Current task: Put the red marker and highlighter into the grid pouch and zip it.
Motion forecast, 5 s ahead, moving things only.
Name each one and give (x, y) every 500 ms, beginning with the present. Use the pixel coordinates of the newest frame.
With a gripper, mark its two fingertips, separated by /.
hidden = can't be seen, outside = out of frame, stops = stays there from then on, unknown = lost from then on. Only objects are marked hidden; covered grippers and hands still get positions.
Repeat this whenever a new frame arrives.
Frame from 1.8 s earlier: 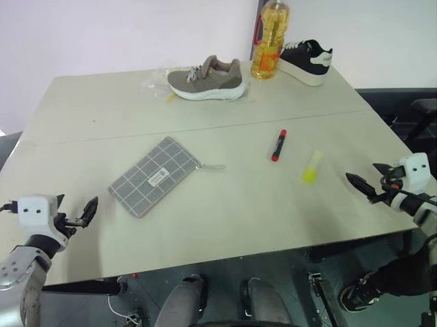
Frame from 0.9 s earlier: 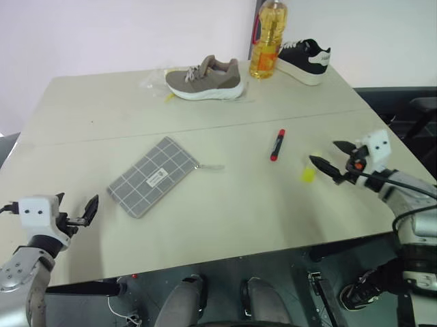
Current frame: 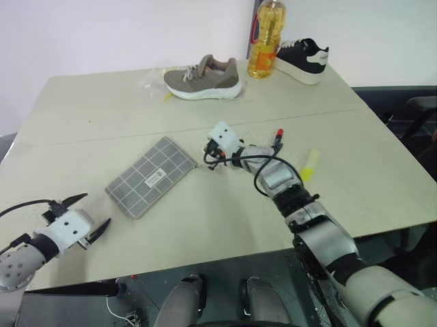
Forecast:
grey grid pouch: (151, 177) (147, 177) (144, 180) (141, 185) (142, 183) (144, 180) (150, 173) (178, 166) (197, 163) (209, 159) (221, 155)
red and black marker: (276, 145) (271, 144) (267, 143) (264, 143) (264, 143) (264, 143) (264, 143) (267, 143) stops
yellow highlighter: (309, 166) (305, 164) (300, 162) (298, 161) (298, 161) (298, 161) (298, 161) (301, 162) hidden hidden hidden
left gripper: (87, 194)/(111, 218) (97, 187)/(117, 213) (103, 189)/(120, 216) (108, 195)/(122, 224) (122, 189)/(130, 218) (130, 192)/(133, 208) (141, 187)/(141, 194) (163, 181)/(165, 186) (179, 177)/(181, 182) (192, 173)/(194, 179) (203, 170)/(205, 175)
right gripper: (203, 151)/(207, 147) (192, 157)/(196, 154) (184, 161)/(188, 158) (182, 162)/(186, 159) (185, 160)/(188, 157) (193, 150)/(197, 146) (208, 134)/(212, 129) (216, 146)/(224, 138) (224, 152)/(231, 147) (217, 165)/(220, 162) (210, 179)/(214, 169)

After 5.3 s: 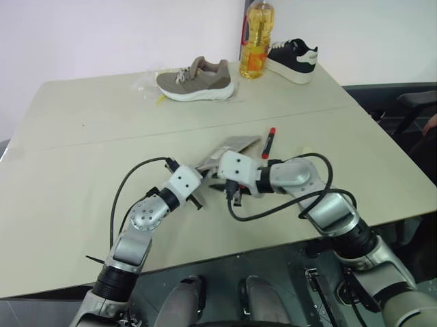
grey grid pouch: (227, 154) (211, 149) (201, 147) (202, 147) (203, 147) (206, 148) (211, 155) (220, 168) (223, 166) (221, 152) (221, 153)
red and black marker: (269, 144) (272, 144) (273, 144) (268, 144) (263, 144) (256, 145) (253, 154) (240, 173) hidden hidden hidden
yellow highlighter: (302, 163) hidden (307, 164) (307, 164) (307, 164) (307, 164) (307, 164) hidden hidden (307, 164) (288, 155)
left gripper: (208, 168)/(210, 172) (194, 163)/(197, 168) (183, 160)/(187, 164) (184, 159)/(189, 163) (186, 159)/(190, 163) (187, 161)/(192, 166) (191, 169)/(195, 173) (197, 181)/(200, 186) (201, 178)/(204, 184) (201, 165)/(206, 170) (202, 166)/(206, 170)
right gripper: (208, 186)/(214, 170) (236, 167)/(245, 146) (264, 149)/(277, 132) (265, 150)/(274, 137) (270, 153)/(274, 144) (265, 155)/(269, 147) (263, 162)/(265, 154) (247, 177)/(247, 168) (260, 176)/(264, 163) (301, 162)/(309, 144) (284, 159)/(291, 142)

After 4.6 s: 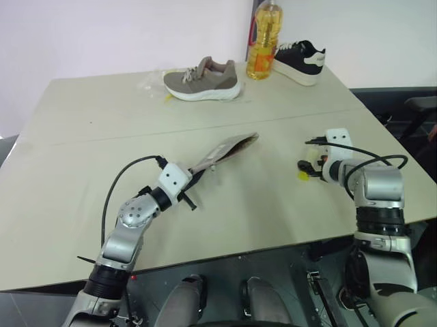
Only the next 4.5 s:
grey grid pouch: (221, 152) (221, 153) (222, 155) (230, 161) (238, 169) (234, 151) (229, 133) (225, 138) (221, 152) (224, 166)
yellow highlighter: (307, 164) (284, 153) (267, 150) (258, 163) (250, 172) hidden hidden hidden hidden hidden
left gripper: (201, 165)/(206, 170) (202, 166)/(206, 170) (203, 166)/(207, 171) (207, 172)/(211, 178) (213, 180)/(216, 186) (214, 160)/(218, 164) (214, 139)/(218, 142) (209, 144)/(213, 147) (200, 158)/(205, 162) (195, 170)/(206, 183)
right gripper: (298, 163)/(305, 142) (280, 158)/(287, 142) (267, 158)/(273, 146) (260, 170)/(263, 157) (251, 180)/(252, 160) (239, 172)/(247, 149) (225, 158)/(237, 142) (238, 136)/(242, 131) (274, 124)/(277, 119) (272, 158)/(283, 143)

